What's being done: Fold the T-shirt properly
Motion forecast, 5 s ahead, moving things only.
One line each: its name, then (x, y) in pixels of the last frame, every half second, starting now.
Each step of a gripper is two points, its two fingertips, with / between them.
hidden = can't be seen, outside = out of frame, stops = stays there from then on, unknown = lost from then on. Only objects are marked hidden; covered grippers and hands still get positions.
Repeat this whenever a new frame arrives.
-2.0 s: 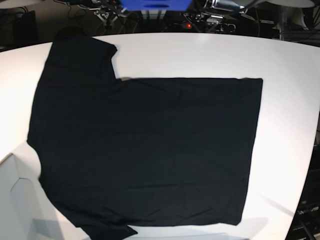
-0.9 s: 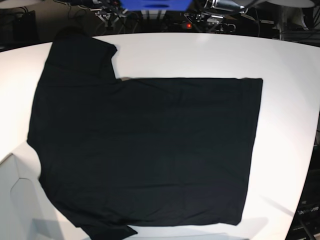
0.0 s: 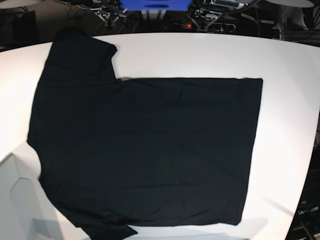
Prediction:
robot's left gripper: (198, 14)/(198, 14) (199, 12)/(199, 12) (208, 3)/(208, 3) (229, 8)/(229, 8) (251, 28)/(251, 28) (281, 65)/(264, 67) (282, 81)/(266, 86) (264, 84)/(249, 88) (261, 83)/(254, 85) (257, 84)/(257, 84) (257, 80)/(257, 81)
robot's right gripper: (116, 10)/(116, 10) (116, 8)/(115, 8) outside outside (84, 12)/(84, 12) (90, 42)/(77, 43) (89, 59)/(75, 60) (81, 62)/(67, 62) (71, 66)/(56, 66) (60, 72)/(42, 72) (57, 73)/(40, 73)

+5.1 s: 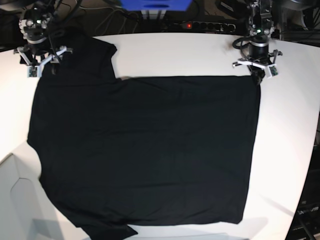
black T-shirt: (137, 142) (137, 141) (138, 140) (140, 144) (142, 155) (144, 165) (145, 171) stops
robot's left gripper: (257, 80)/(257, 81) (257, 79)/(256, 79) (262, 76)/(261, 77) (263, 85)/(262, 85) (271, 104)/(270, 104) (272, 133)/(271, 133) (270, 146)/(269, 146) (271, 153)/(270, 153) (271, 151)/(266, 154) (275, 132)/(259, 141) (262, 129)/(249, 137)
robot's right gripper: (57, 72)/(40, 72) (60, 65)/(45, 64) (59, 66)/(57, 66) (51, 81)/(50, 81) (47, 110)/(45, 110) (48, 146)/(47, 146) (56, 171)/(55, 171) (60, 174)/(59, 173) (62, 173)/(53, 173) (63, 166)/(46, 165) (47, 152)/(31, 152)

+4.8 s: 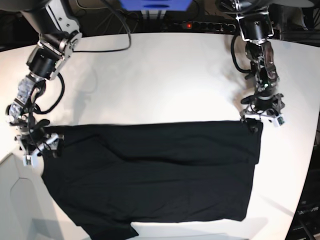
black T-shirt: (145, 173) (145, 173) (145, 173) (140, 162) (137, 163) (138, 179) (133, 157) (134, 127) (136, 110) (137, 105) (137, 104)
robot's left gripper: (269, 123)/(253, 132) (255, 135)/(254, 135) (255, 134)/(254, 135) (255, 128)/(254, 129) (263, 123)/(262, 124) (266, 153)/(266, 154) (261, 130)/(260, 131) (259, 87)/(258, 88) (261, 63)/(260, 63) (264, 59)/(263, 60) (270, 54)/(260, 60)
robot's right gripper: (60, 157)/(44, 157) (47, 142)/(32, 141) (45, 136)/(31, 133) (38, 128)/(36, 128) (22, 119)/(20, 119) (17, 172)/(15, 172) (11, 130)/(9, 130) (13, 84)/(11, 85) (19, 70)/(17, 70) (22, 63)/(20, 63) (18, 60)/(9, 61)

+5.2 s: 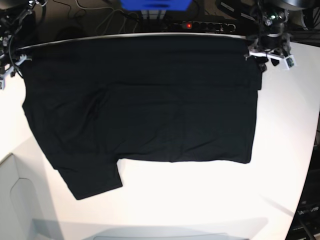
black T-shirt: (137, 104) (137, 104) (137, 104) (137, 104) (137, 104) (136, 104) (136, 103) (137, 98) (137, 91) (138, 86) (138, 82)
robot's left gripper: (274, 64)/(263, 69) (295, 88)/(281, 98) (281, 135)/(267, 145) (267, 155)/(253, 163) (257, 157)/(242, 163) (244, 160)/(244, 161) (242, 159)/(242, 159) (257, 156)/(256, 157) (258, 134)/(257, 135) (268, 114)/(267, 115) (265, 108)/(264, 109)
robot's right gripper: (14, 73)/(4, 73) (22, 115)/(8, 116) (57, 169)/(45, 168) (53, 163)/(42, 159) (63, 160)/(51, 158) (57, 158)/(56, 158) (52, 163)/(50, 163) (37, 162)/(36, 162) (35, 147)/(34, 146) (33, 121)/(32, 121) (36, 103)/(35, 103)

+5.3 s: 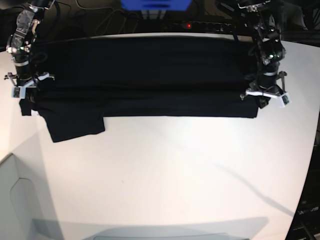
black T-shirt: (138, 80) (137, 79) (137, 77) (137, 76) (137, 76) (137, 76) (137, 76) (139, 74) stops
robot's left gripper: (264, 107)/(263, 108) (262, 103)/(261, 103) (263, 104)/(262, 104) (263, 103)/(262, 103) (262, 97)/(261, 98) (262, 96)/(261, 96) (262, 96)/(261, 96) (263, 96)/(262, 97) (266, 98)/(266, 98) (265, 95)/(265, 95) (265, 90)/(264, 91)
robot's right gripper: (36, 103)/(35, 103) (36, 101)/(34, 101) (39, 88)/(38, 88) (33, 93)/(19, 92) (57, 136)/(42, 136) (63, 128)/(50, 128) (59, 130)/(58, 130) (42, 101)/(41, 101) (46, 84)/(45, 84) (43, 81)/(38, 80) (53, 87)/(38, 86)

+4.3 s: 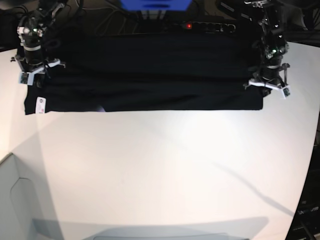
black T-shirt: (142, 73) (141, 73) (141, 72) (141, 72) (141, 73) (142, 78) (134, 84) (118, 88) (106, 91) (103, 91) (101, 91)
robot's left gripper: (266, 96)/(265, 97) (265, 92)/(264, 93) (270, 88)/(258, 93) (269, 75)/(253, 82) (265, 74)/(252, 80) (258, 81)/(256, 82) (235, 101)/(233, 102) (166, 102)/(163, 102) (127, 104)/(125, 103) (111, 106)/(109, 105) (131, 111)/(116, 105)
robot's right gripper: (42, 87)/(41, 87) (33, 84)/(21, 81) (71, 78)/(58, 78) (73, 77)/(60, 76) (72, 77)/(59, 76) (67, 81)/(54, 80) (66, 88)/(54, 87) (66, 94)/(54, 92) (66, 97)/(54, 96) stops

